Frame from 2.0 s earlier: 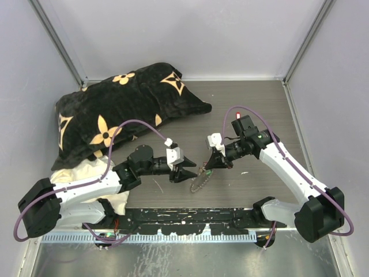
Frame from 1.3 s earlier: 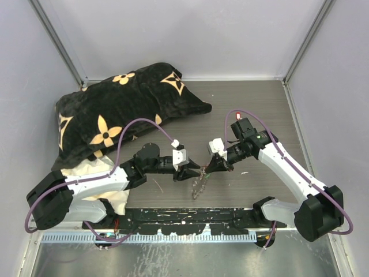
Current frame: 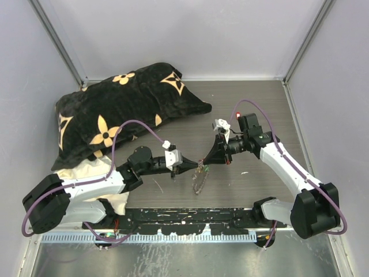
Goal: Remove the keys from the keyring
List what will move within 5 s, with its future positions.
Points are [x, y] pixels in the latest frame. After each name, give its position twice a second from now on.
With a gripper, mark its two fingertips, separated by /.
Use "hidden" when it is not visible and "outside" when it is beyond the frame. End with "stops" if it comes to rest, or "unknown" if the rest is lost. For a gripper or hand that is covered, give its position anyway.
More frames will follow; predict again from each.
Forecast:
large metal keyring with colored keys: [200, 178] [198, 175] [198, 173] [195, 174] [189, 176] [188, 177] [187, 177] [177, 179] [172, 179] stops
robot's left gripper: [198, 165]/[198, 166] [194, 159]/[194, 160] [192, 156]/[192, 157] [188, 164]/[188, 165] [187, 163]/[188, 164] [188, 163]/[188, 164] [189, 163]/[189, 163] [189, 159]/[189, 160] [154, 164]/[163, 165] [149, 178]/[155, 176] [154, 179]/[158, 177]
robot's right gripper: [203, 162]/[203, 162] [200, 156]/[200, 156] [198, 152]/[198, 152] [198, 146]/[198, 146] [198, 156]/[196, 139] [196, 171]/[192, 158] [193, 168]/[191, 161] [191, 166]/[191, 163] [192, 173]/[189, 163] stops

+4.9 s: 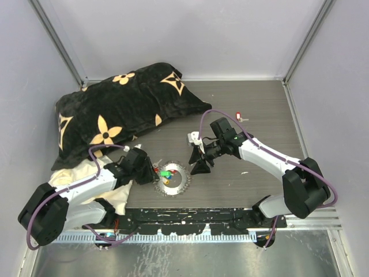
large metal keyring with colored keys: [172, 179] [172, 179] [175, 171] [181, 159] [185, 161] [188, 164] [188, 167] [188, 171] [190, 172] [191, 172] [187, 173]
robot's left gripper: [153, 179]/[158, 177] [155, 176]/[156, 176] [164, 161]/[165, 161] [187, 151]/[187, 151] [189, 152]/[190, 153] [191, 153]/[191, 154] [189, 156]/[189, 156] [188, 161]/[188, 162] [191, 162]/[191, 163] [189, 163]/[189, 164] [188, 163]/[188, 163]
robot's right gripper: [191, 173]/[189, 164] [191, 174]/[189, 164] [190, 170]/[188, 161] [196, 153]/[196, 144] [198, 158]/[197, 150] [194, 153]/[194, 150] [194, 154]/[194, 154] [197, 167]/[196, 156] [196, 169]/[194, 163] [197, 165]/[197, 160] [198, 166]/[197, 157]

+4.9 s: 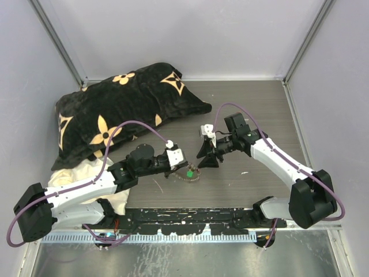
robot's left gripper: [188, 163]/[188, 163] [188, 164]/[189, 165] [188, 164]/[189, 164] [187, 164]/[188, 165] [188, 164]/[188, 165] [188, 164]/[188, 165] [181, 157]/[188, 169] [177, 171]/[183, 182] [185, 171]/[189, 182] [192, 172]/[192, 183] [193, 176]/[193, 181]
robot's right gripper: [198, 166]/[197, 157] [195, 167]/[194, 160] [194, 169]/[193, 163] [191, 168]/[190, 162] [190, 170]/[189, 167] [190, 170]/[190, 170] stops

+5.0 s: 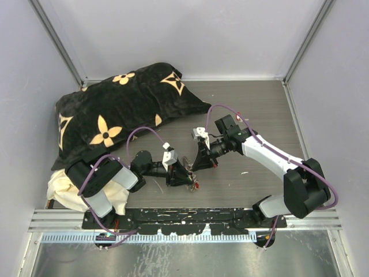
large metal keyring with colored keys: [189, 174] [189, 174] [189, 175] [189, 176] [189, 179] [188, 183] [188, 184] [187, 187] [186, 187] [185, 183] [181, 175]
robot's left gripper: [193, 176]/[193, 181] [192, 176]/[192, 180] [191, 177]/[191, 178] [191, 180]/[191, 181] [190, 178]/[191, 178] [188, 179]/[189, 179] [188, 179]/[188, 180] [187, 180]/[188, 180] [185, 179]/[185, 180] [183, 178]/[183, 178] [178, 166]/[178, 167]
robot's right gripper: [192, 170]/[192, 170] [192, 170]/[192, 170] [192, 169]/[192, 169] [192, 169]/[192, 169] [192, 168]/[192, 168] [197, 166]/[195, 159] [194, 179]/[190, 167] [189, 174]/[188, 169] [189, 169]/[189, 169] [189, 173]/[189, 172] [200, 161]/[198, 151]

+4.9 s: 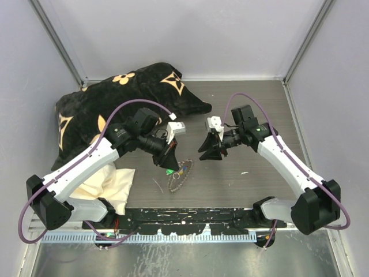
large metal keyring with colored keys: [181, 175] [177, 174] [175, 170] [176, 171] [181, 173] [188, 178] [188, 176] [187, 177] [187, 178] [185, 177] [184, 175]
robot's left gripper: [178, 168]/[179, 169] [175, 165]/[175, 166] [175, 163]/[175, 163] [177, 160]/[176, 161] [182, 163]/[181, 164] [186, 165]/[185, 166] [186, 165]/[186, 166] [186, 164]/[185, 165] [186, 165]/[185, 166] stops
robot's right gripper: [199, 159]/[198, 152] [198, 167]/[195, 155] [194, 160]/[192, 151] [191, 158]/[190, 150] [188, 161]/[187, 152] [188, 168]/[186, 158] [190, 168]/[188, 161] [192, 169]/[190, 162] [196, 172]/[193, 167] [192, 166]/[189, 156] [188, 172]/[185, 164]

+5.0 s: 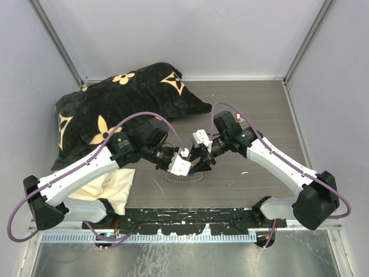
robot's right gripper: [188, 172]/[185, 164] [190, 174]/[186, 167] [193, 177]/[190, 172] [196, 166]/[194, 161] [185, 160]/[184, 157] [186, 165]/[185, 161] [187, 168]/[185, 163] [186, 170]/[184, 164] [184, 169]/[183, 165] stops

